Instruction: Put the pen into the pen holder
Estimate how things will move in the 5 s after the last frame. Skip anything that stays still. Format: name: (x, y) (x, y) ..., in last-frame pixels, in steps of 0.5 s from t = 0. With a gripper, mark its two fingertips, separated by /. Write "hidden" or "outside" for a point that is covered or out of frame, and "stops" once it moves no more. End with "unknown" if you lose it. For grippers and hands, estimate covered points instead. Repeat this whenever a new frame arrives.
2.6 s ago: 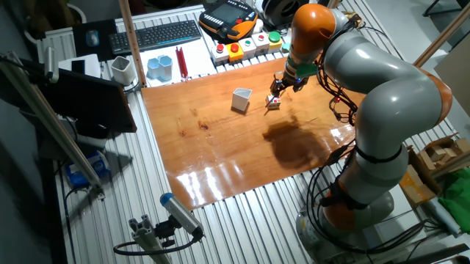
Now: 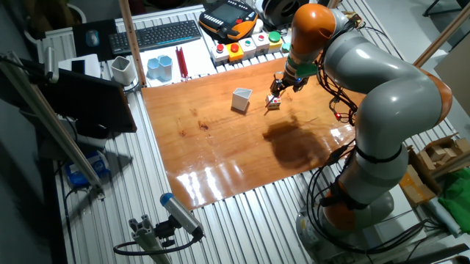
gripper: (275, 95)/(293, 90) (275, 95)/(292, 91) (279, 95)/(288, 93) (281, 95)/(282, 95) (283, 95)/(283, 95) (286, 97)/(286, 97) (286, 98)/(286, 98) (283, 96)/(283, 96) stops

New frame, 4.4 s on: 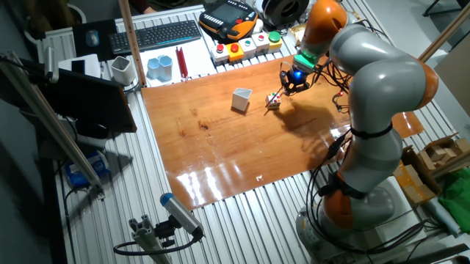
gripper: (285, 94)/(285, 94) (284, 94)/(284, 94) (284, 94)/(285, 94) (285, 94)/(285, 94) (283, 92)/(283, 92) (283, 91)/(283, 91) (281, 90)/(282, 90) (278, 87)/(284, 91) stops

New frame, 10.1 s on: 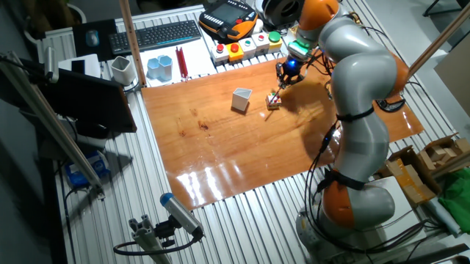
red pen: (276, 93) (271, 95) (267, 95) (267, 96) (268, 96) (269, 97) (268, 95) (267, 94) (264, 89) (261, 87) (258, 86)
gripper: (279, 86)/(280, 87) (276, 86)/(277, 86) (275, 87)/(276, 87) (276, 88)/(277, 89) (277, 88)/(278, 89) (277, 88)/(278, 89) (278, 88)/(278, 89) (277, 87)/(277, 88) (275, 81)/(275, 82) (271, 79)/(271, 80) (267, 79)/(267, 80)

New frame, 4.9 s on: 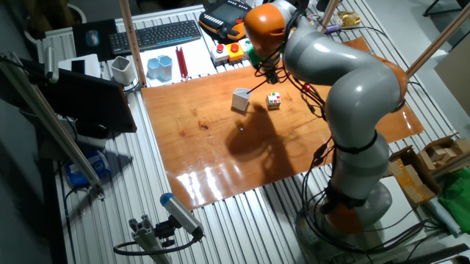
red pen: (258, 86) (256, 87) (253, 88) (250, 90) stops
gripper: (268, 79)/(269, 80) (265, 79)/(266, 80) (262, 80)/(263, 81) (259, 82)/(260, 83) (257, 84)/(258, 85) (256, 85)/(256, 87) (254, 87)/(255, 88) stops

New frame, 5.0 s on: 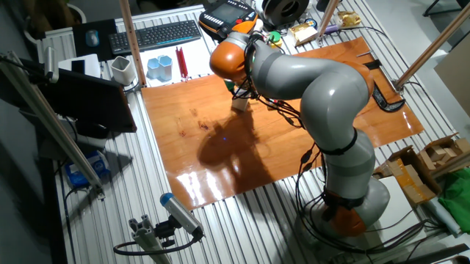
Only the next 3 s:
gripper: (251, 87)/(253, 90) (254, 89)/(254, 89) (259, 88)/(259, 88) (264, 87)/(264, 87) (266, 88)/(266, 88) stops

